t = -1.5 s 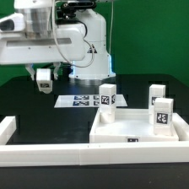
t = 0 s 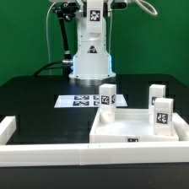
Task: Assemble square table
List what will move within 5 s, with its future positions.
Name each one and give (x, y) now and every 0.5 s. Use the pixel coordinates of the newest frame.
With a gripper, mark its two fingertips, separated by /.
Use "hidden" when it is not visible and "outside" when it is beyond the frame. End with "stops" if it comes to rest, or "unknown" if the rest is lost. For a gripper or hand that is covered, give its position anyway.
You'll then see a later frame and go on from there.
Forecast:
white table leg with tags: (95, 19) (107, 21) (119, 24) (129, 27) (133, 36) (131, 49) (125, 56) (110, 80) (107, 87) (99, 89) (93, 92)
gripper: (87, 15)/(102, 15) (94, 15)/(109, 14) (119, 15)/(135, 15) (120, 19)/(136, 19) (126, 29)/(141, 29) (128, 45)/(143, 45) (115, 51)/(130, 52) (92, 81)/(107, 83) (102, 79)/(116, 80) (93, 86)/(108, 86) (85, 87)/(100, 86)

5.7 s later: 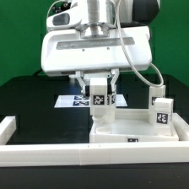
white table leg with tags: (99, 100) (103, 108) (102, 113) (104, 113) (106, 113) stops
gripper: (90, 95)/(106, 94) (93, 104)/(109, 103) (94, 109)/(109, 108) (94, 109)/(109, 109) (99, 109)/(114, 109) (95, 110)/(110, 110) (97, 111)/(111, 111) (88, 112)/(121, 111) (87, 105)/(121, 103) (89, 104)/(123, 101) (87, 106)/(121, 101)

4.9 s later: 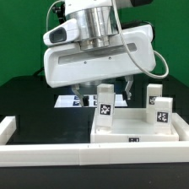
white table leg with tags: (105, 112) (105, 112) (107, 112) (108, 112) (110, 112) (112, 112) (114, 113) (115, 113) stops
white square tabletop: (133, 126) (133, 126) (136, 126) (138, 125) (140, 125) stops
white table leg with tags: (163, 116) (163, 116) (165, 115) (168, 115) (170, 114) stops
gripper: (88, 105)/(122, 100) (93, 105)/(114, 102) (96, 105)/(111, 102) (98, 104)/(112, 103) (102, 104)/(113, 104) (105, 104)/(111, 106) (104, 104)/(113, 107) (106, 104)/(127, 106) (103, 107)/(134, 106) (99, 110)/(132, 105) (100, 110)/(130, 104)

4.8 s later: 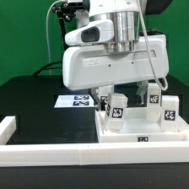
white table leg with tags: (115, 113) (115, 113) (115, 113) (113, 113) (111, 114) (111, 114) stops
gripper: (103, 110)/(134, 105) (104, 109)/(125, 105) (107, 108)/(121, 106) (105, 108)/(120, 107) (103, 108)/(118, 107) (105, 108)/(117, 109) (108, 108)/(117, 109) (106, 107)/(126, 109) (102, 108)/(135, 107) (95, 110)/(129, 106) (94, 113)/(125, 107)

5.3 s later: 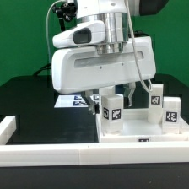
gripper: (95, 113)/(123, 107) (103, 111)/(116, 108) (102, 111)/(117, 109) (103, 111)/(118, 110) (105, 110)/(116, 111) (105, 110)/(124, 112) (100, 111)/(133, 111) (95, 113)/(129, 110) (97, 114)/(128, 109) (104, 113)/(119, 111) (105, 113)/(119, 111)

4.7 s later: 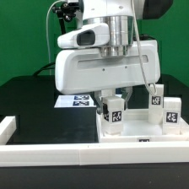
gripper: (105, 113)/(118, 111) (104, 113)/(119, 111) (104, 112)/(119, 112) (107, 112)/(119, 113) (104, 111)/(123, 114) (100, 111)/(133, 111) (99, 112)/(133, 111) (95, 115)/(126, 110) (99, 116)/(121, 110) (104, 114)/(116, 111) (103, 114)/(119, 113)

